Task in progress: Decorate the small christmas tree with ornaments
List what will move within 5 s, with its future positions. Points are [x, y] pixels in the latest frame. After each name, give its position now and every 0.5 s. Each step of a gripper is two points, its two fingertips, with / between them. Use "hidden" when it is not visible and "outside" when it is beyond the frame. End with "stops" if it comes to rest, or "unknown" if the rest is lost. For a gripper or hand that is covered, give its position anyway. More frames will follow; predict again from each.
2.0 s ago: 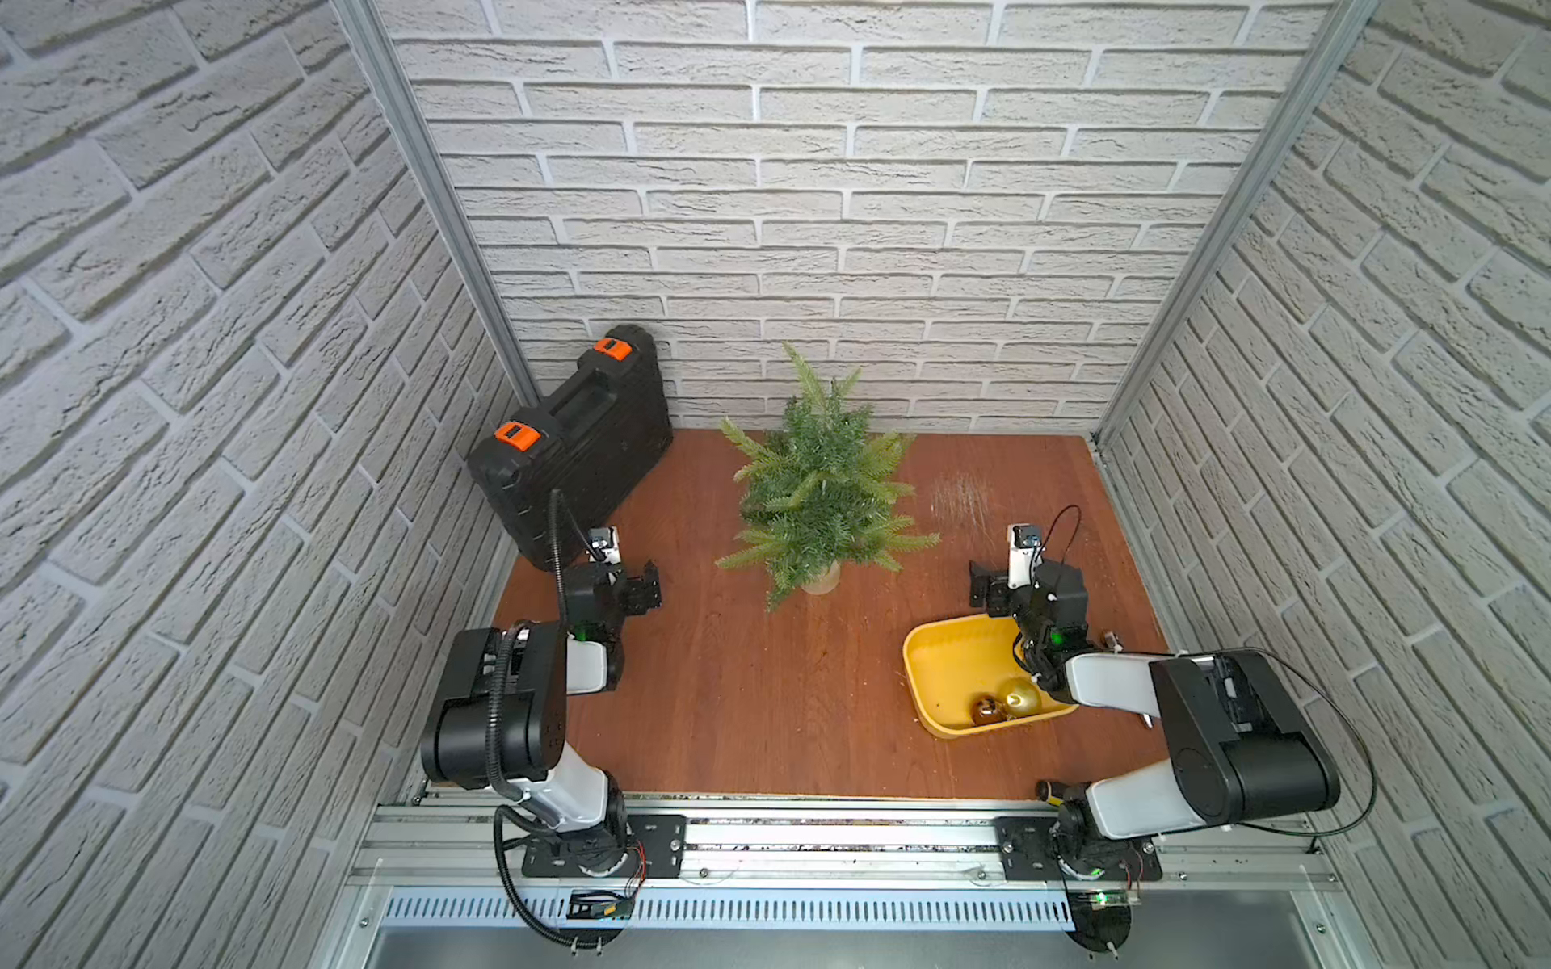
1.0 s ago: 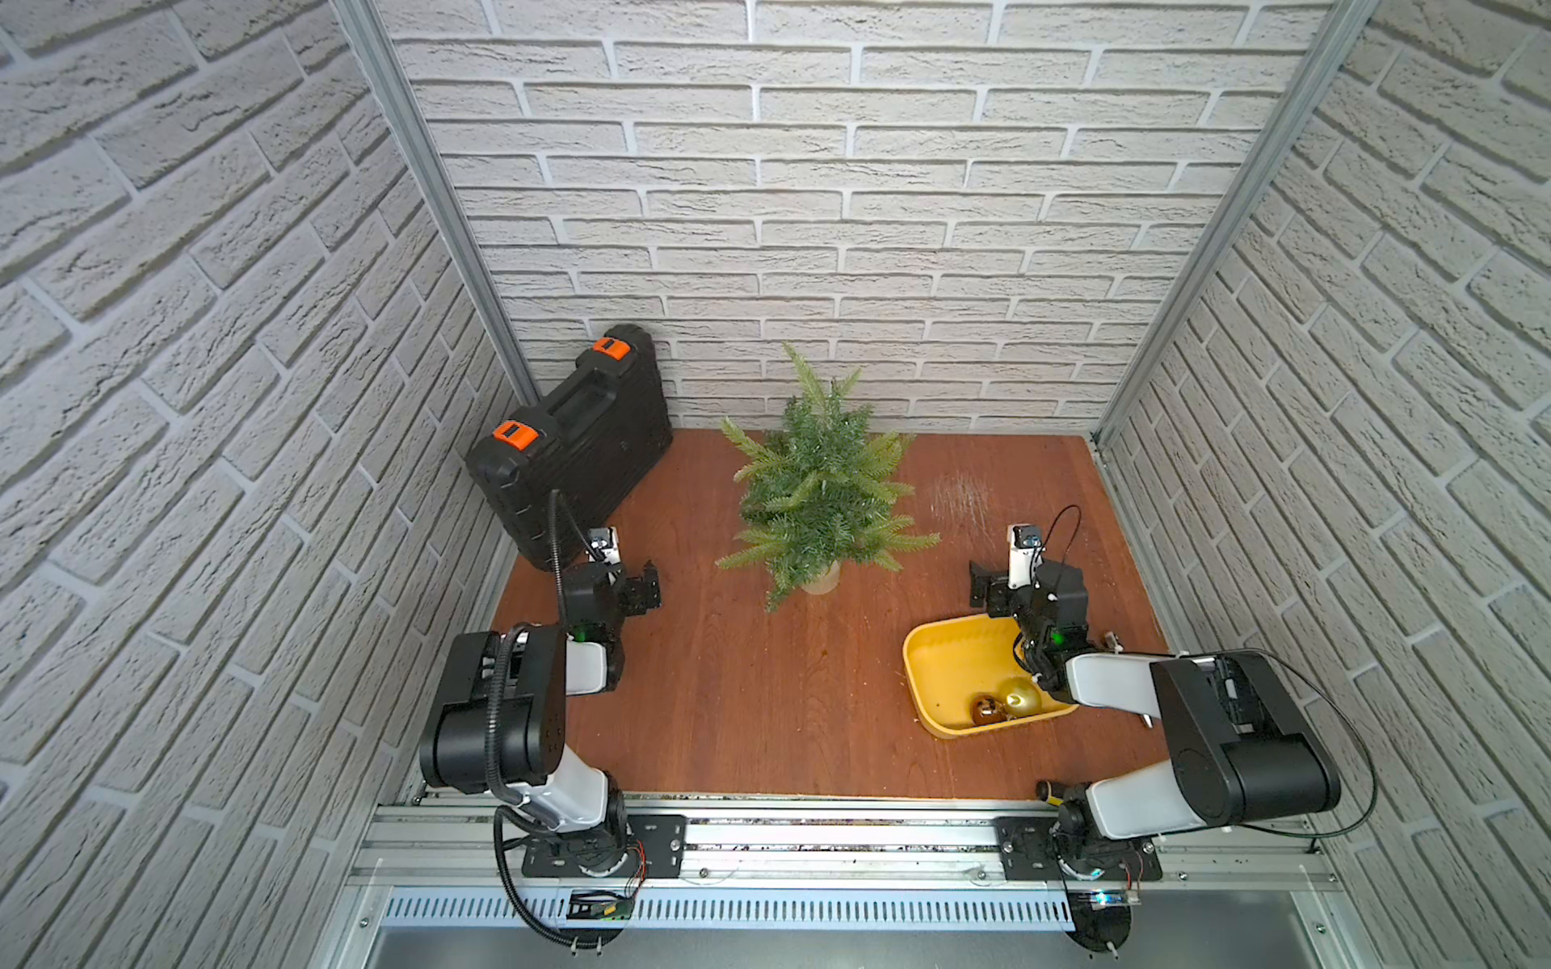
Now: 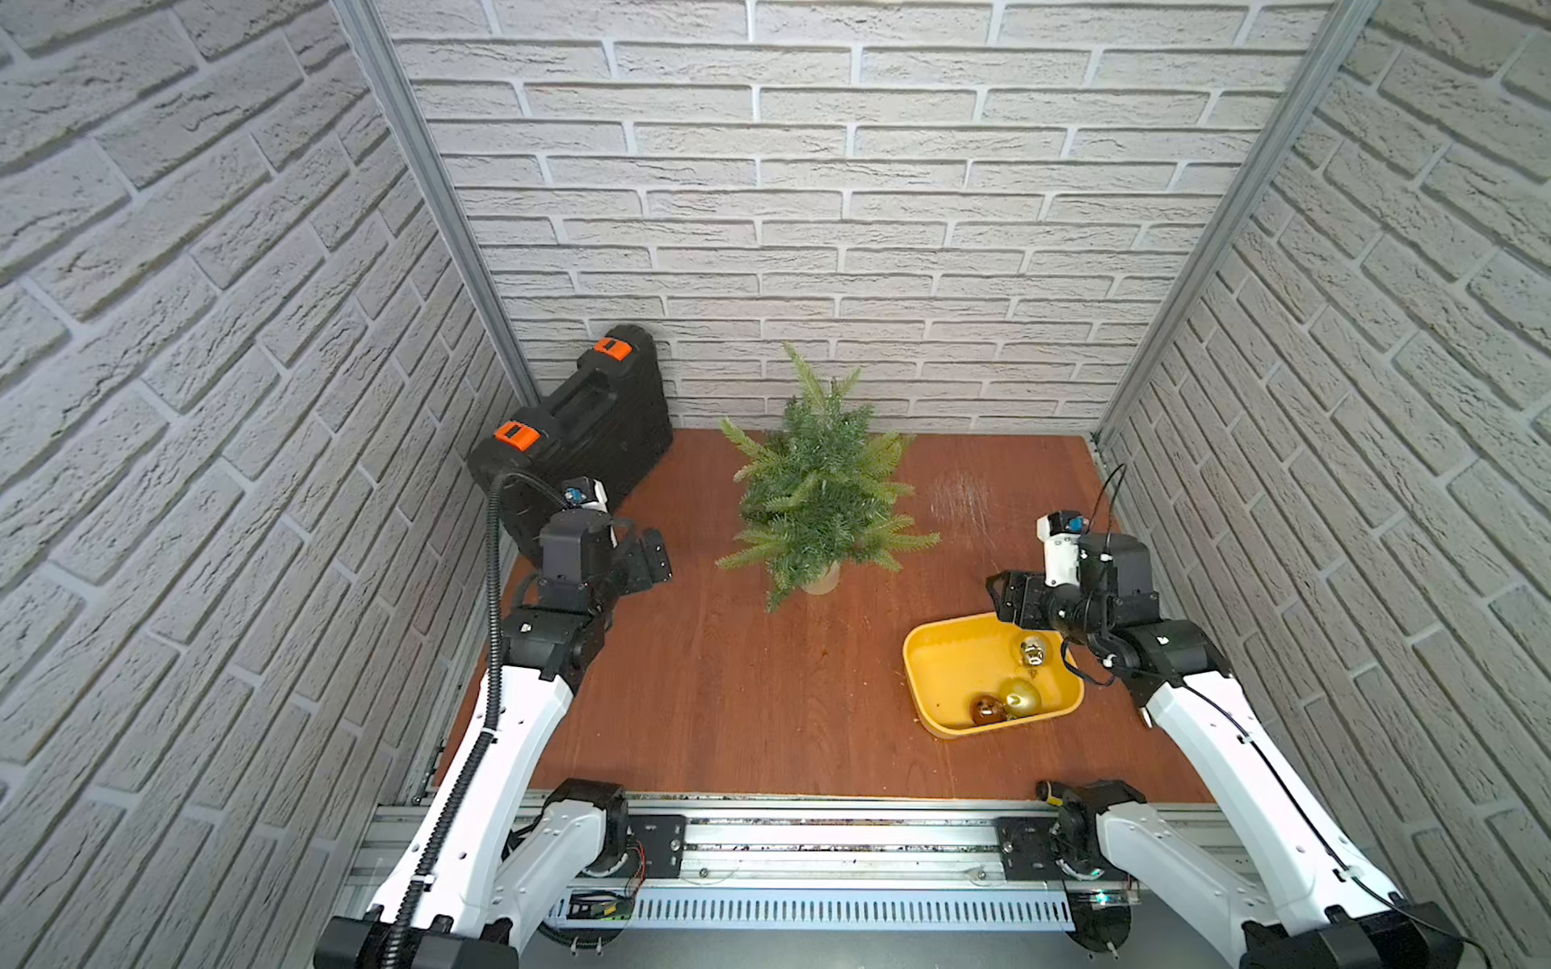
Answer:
shiny silver ball ornament: [1032, 652] hidden hidden hidden hidden hidden hidden hidden hidden hidden [935, 429]
robot's right gripper: [987, 583]/[1032, 587] [966, 633]/[1008, 634] [1010, 635]/[1053, 643] [1004, 639]/[1050, 647] [999, 651]/[1043, 658] [1000, 654]/[1041, 658] [1002, 652]/[1039, 656] [1002, 629]/[1038, 634] [987, 587]/[1023, 589] [952, 512]/[986, 511] [915, 446]/[948, 444]

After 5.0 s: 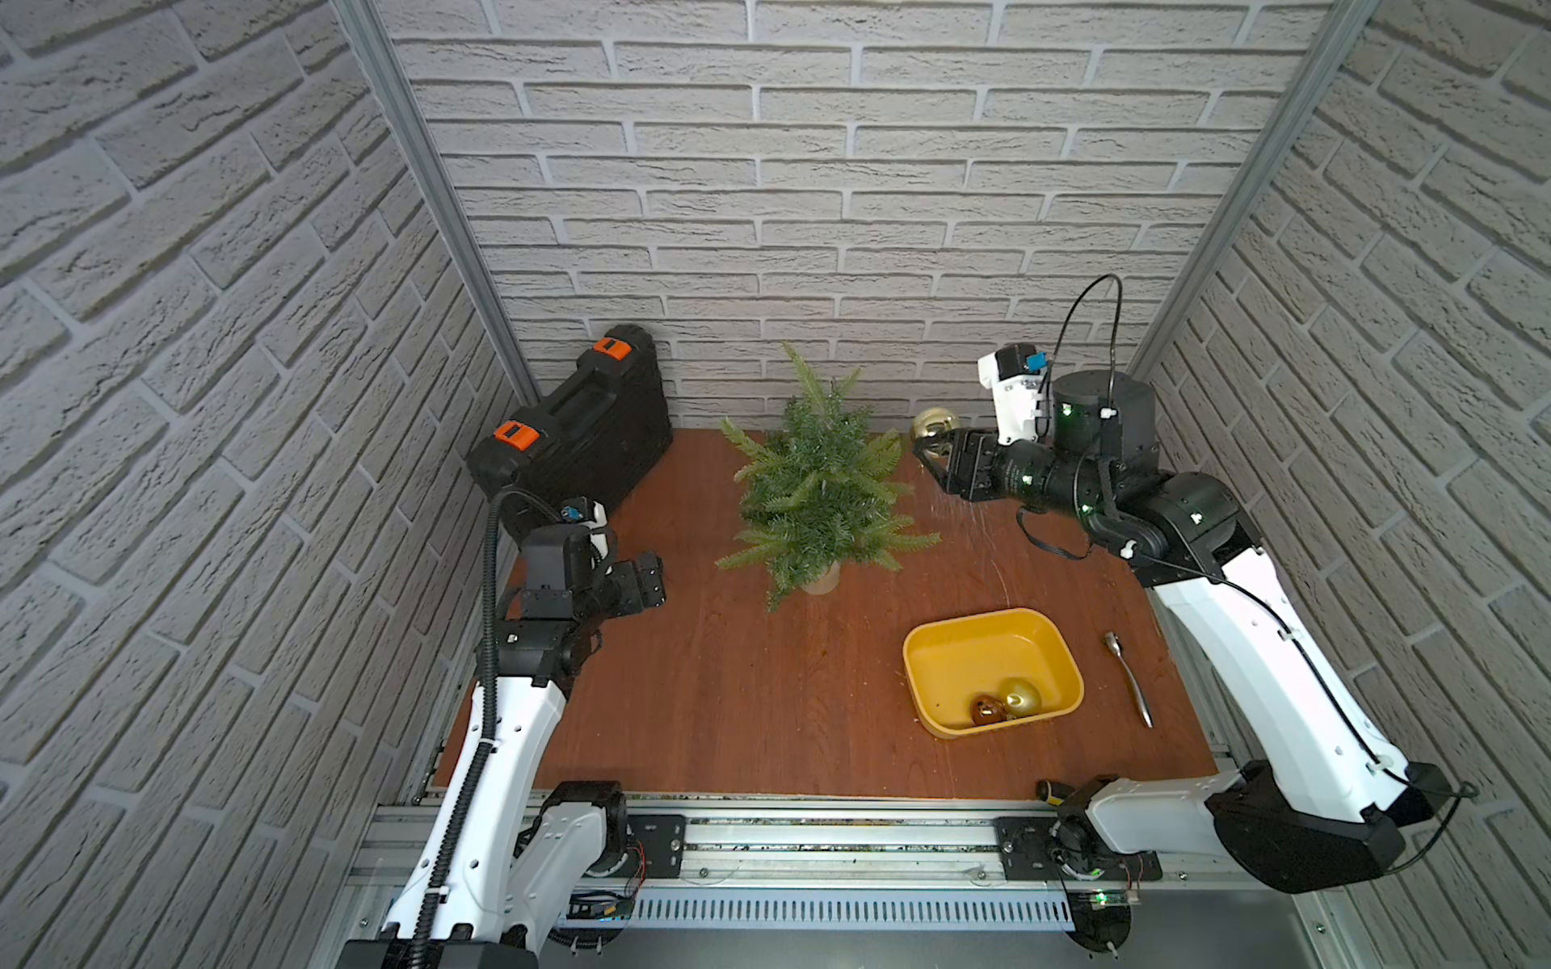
shiny silver ball ornament: [935, 429] [906, 395] [933, 506] [1028, 547] [1103, 564] [1066, 574] [983, 568] [911, 560] hidden hidden hidden
robot's right gripper: [915, 446]/[948, 444] [888, 414]/[920, 412] [888, 416]/[916, 414] [945, 430]/[977, 430] [1003, 502]/[1035, 507] [1036, 529]/[1075, 538] [1037, 509]/[1085, 525] [950, 524]/[989, 533] [899, 527]/[934, 533] [869, 525]/[907, 525] [874, 525]/[910, 520]

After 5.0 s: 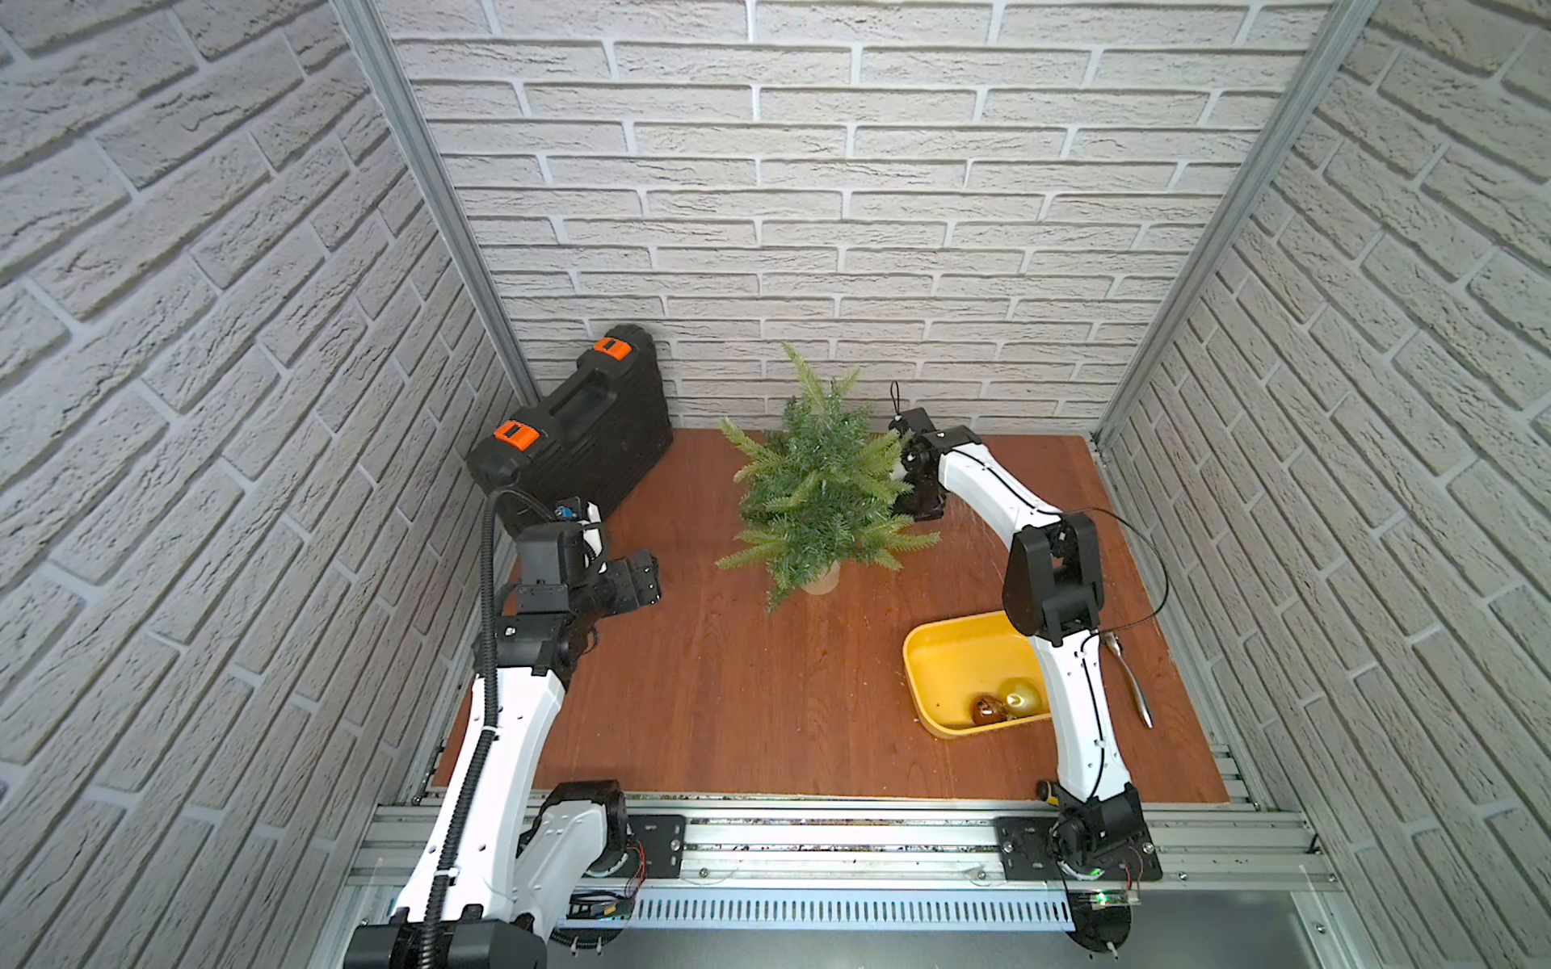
robot's right gripper: [873, 524]/[910, 519] [877, 528]/[910, 523] [880, 529]/[907, 525] [914, 507]/[945, 505] [945, 475]/[979, 474] [906, 421]/[942, 416] [895, 417]/[932, 412] [889, 410]/[927, 404] [889, 409]/[927, 403] [878, 414]/[915, 408] [897, 431]/[935, 425]

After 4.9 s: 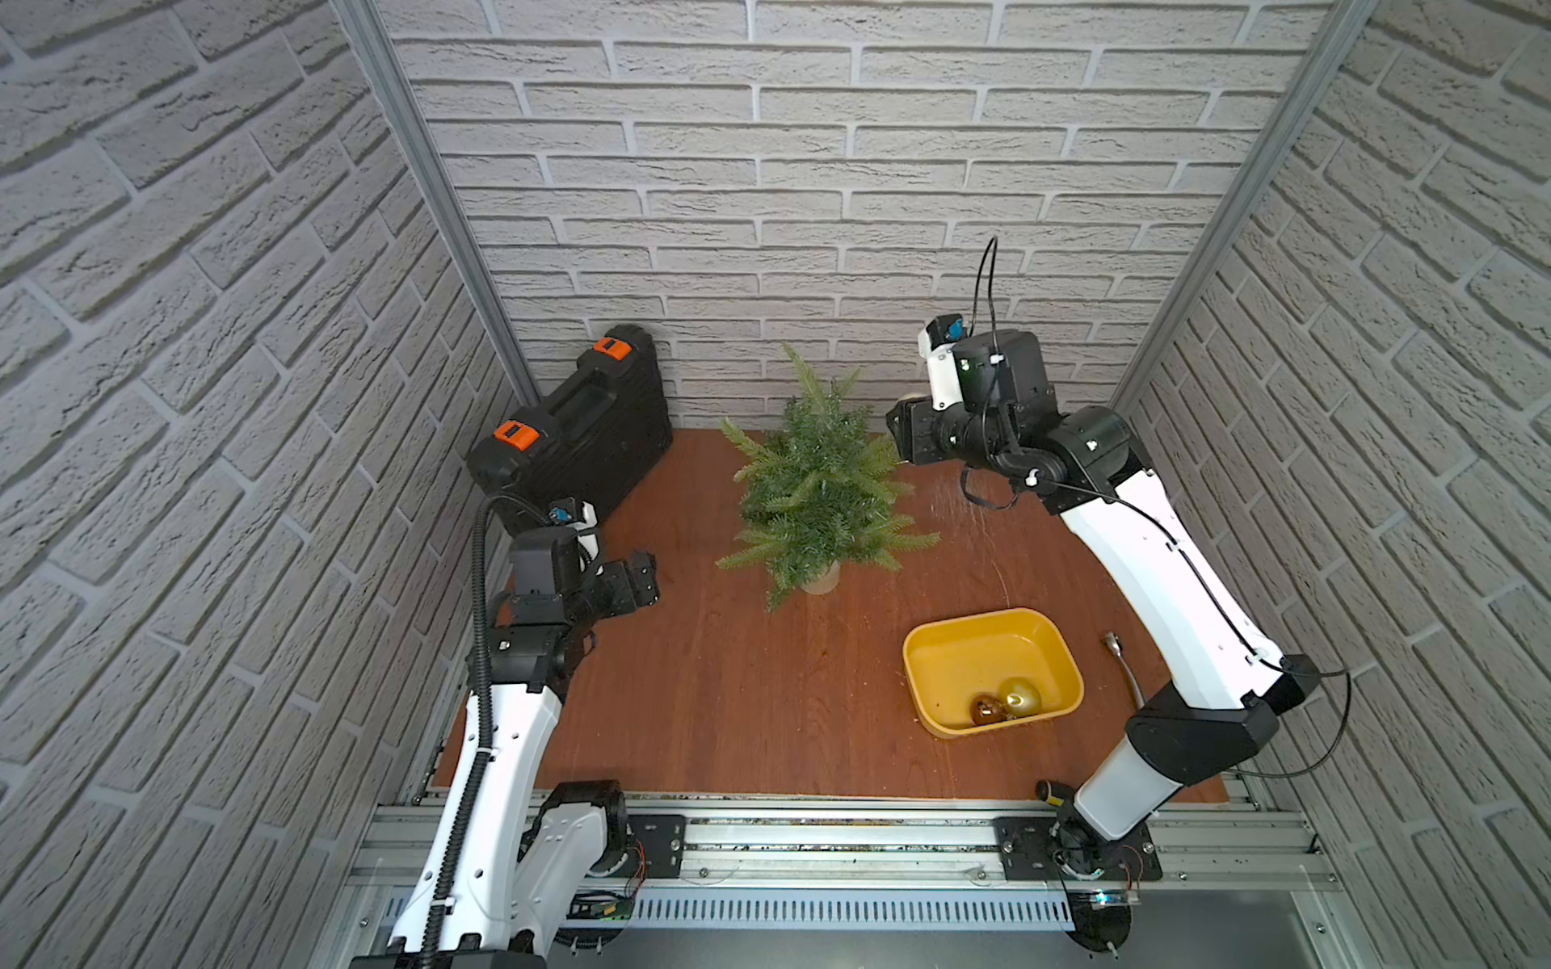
shiny silver ball ornament: [911, 417] [905, 463] [900, 473] stops
matte gold ball ornament: [1018, 698] [1018, 698] [1018, 698] [1018, 698] [999, 695] [974, 691] [966, 686] [976, 690] [986, 695] [984, 698] [975, 676]
brown ball ornament: [986, 710] [986, 710] [986, 710] [986, 710] [973, 712] [954, 714] stops
robot's right gripper: [892, 418]/[931, 412] [907, 442]/[954, 439] [939, 476]/[987, 473] [976, 623]/[1025, 620] [991, 680]/[1051, 693] [952, 674]/[999, 694] [945, 672]/[995, 684] [946, 683]/[996, 687] [957, 677]/[1004, 679] [969, 700]/[1017, 703] [963, 685]/[1002, 689]

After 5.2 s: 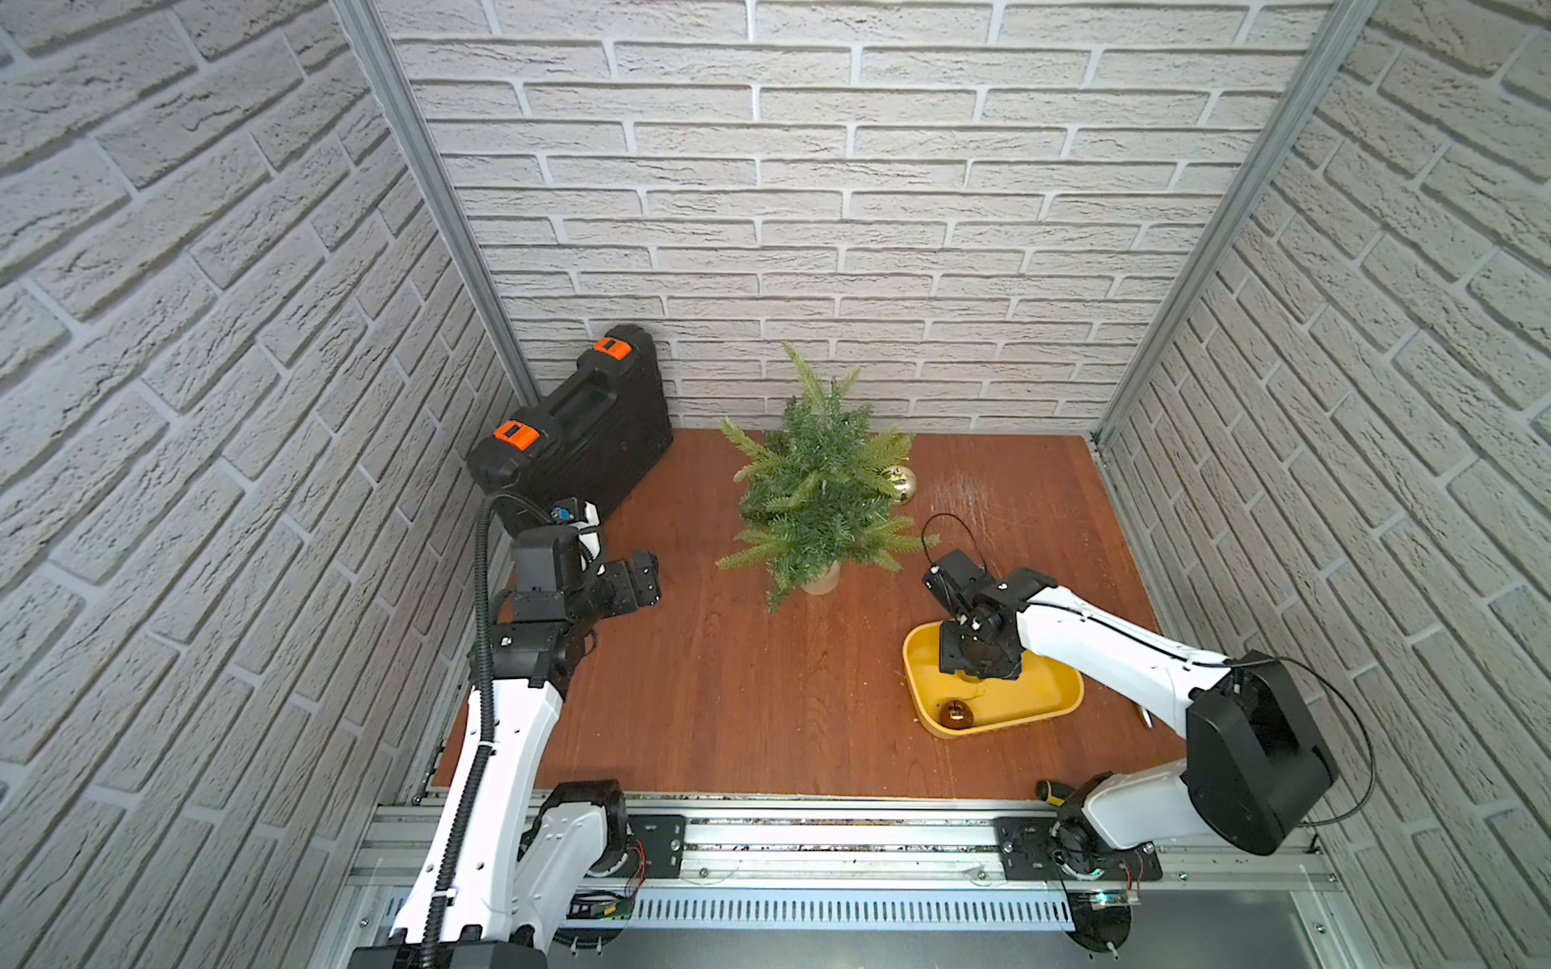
matte gold ball ornament: [972, 666] [968, 663] [974, 659] [974, 659] [974, 657] [967, 612] [959, 565] [925, 509] [873, 461] [846, 445] [833, 448]
robot's right gripper: [951, 663]/[990, 667] [948, 656]/[990, 658] [966, 664]/[1010, 666] [961, 658]/[1004, 663] [955, 655]/[991, 660] [965, 647]/[1002, 651] [954, 588]/[990, 588] [896, 512]/[932, 504] [842, 470]/[878, 459] [814, 450]/[850, 438] [800, 454]/[836, 441]

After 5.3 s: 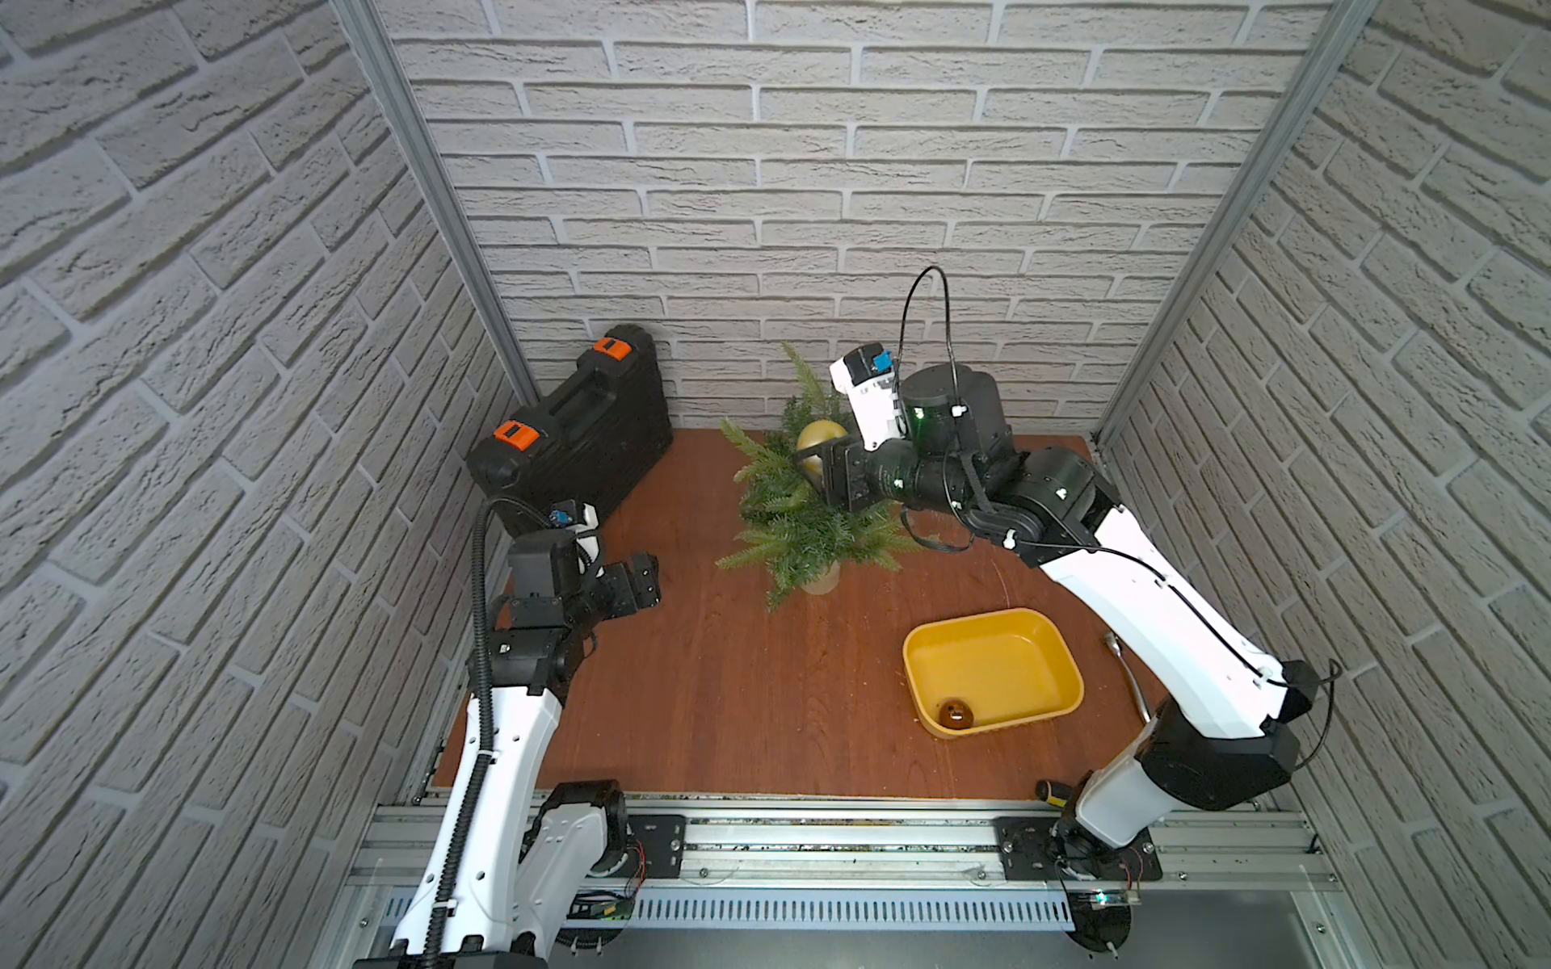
robot's left gripper: [593, 575]/[655, 561] [594, 575]/[655, 561] [594, 575]/[655, 561] [593, 576]/[654, 561] [597, 572]/[657, 559] [603, 559]/[663, 550] [603, 559]/[663, 550] [603, 559]/[663, 550] [603, 559]/[663, 550] [611, 556]/[668, 549] [713, 516]/[759, 536]

